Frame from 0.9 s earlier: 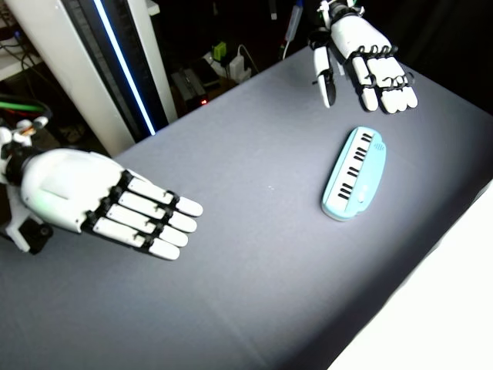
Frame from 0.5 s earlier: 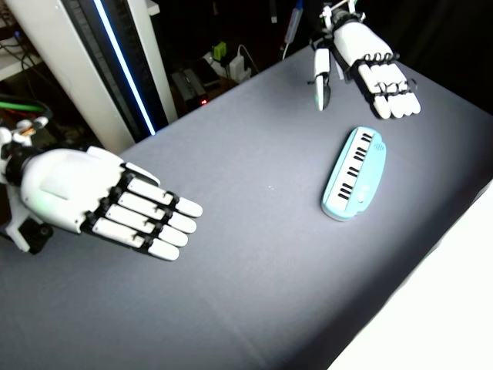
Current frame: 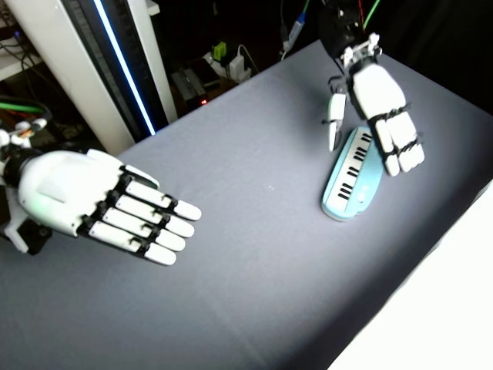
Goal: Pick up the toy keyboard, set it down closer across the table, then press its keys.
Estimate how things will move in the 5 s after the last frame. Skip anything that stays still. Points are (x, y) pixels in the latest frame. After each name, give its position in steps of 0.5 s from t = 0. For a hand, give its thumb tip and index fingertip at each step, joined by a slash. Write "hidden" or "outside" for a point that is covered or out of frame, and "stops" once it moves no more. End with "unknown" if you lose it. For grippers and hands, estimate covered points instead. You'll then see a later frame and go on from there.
light blue toy keyboard: (354, 174) (354, 174) (353, 173) (351, 171) (350, 170) (347, 168) (330, 166) (297, 189) (269, 207) (248, 221) (243, 227)
right robot hand: (331, 150)/(394, 175) (324, 156)/(387, 186) (324, 156)/(383, 187) (324, 156)/(380, 189) (324, 156)/(377, 187) (322, 154)/(374, 183) (307, 150)/(358, 173) (281, 165)/(326, 193) (257, 179)/(297, 214) (238, 189)/(272, 233) (245, 180)/(273, 231)

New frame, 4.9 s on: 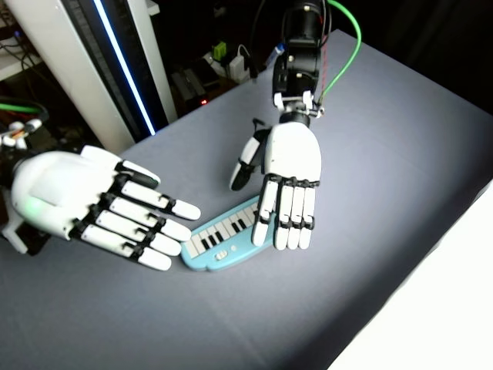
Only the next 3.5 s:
left robot hand: (159, 183)/(200, 215) (171, 200)/(215, 225) (184, 212)/(228, 230) (191, 213)/(233, 229) (186, 211)/(231, 229) (181, 213)/(224, 237) (167, 189)/(211, 210) (149, 147)/(192, 160)
right robot hand: (233, 189)/(257, 245) (295, 147)/(337, 172) (334, 118)/(387, 124) (335, 112)/(391, 114) (337, 110)/(395, 110) (338, 109)/(398, 109) (341, 98)/(404, 90) (344, 81)/(412, 60)

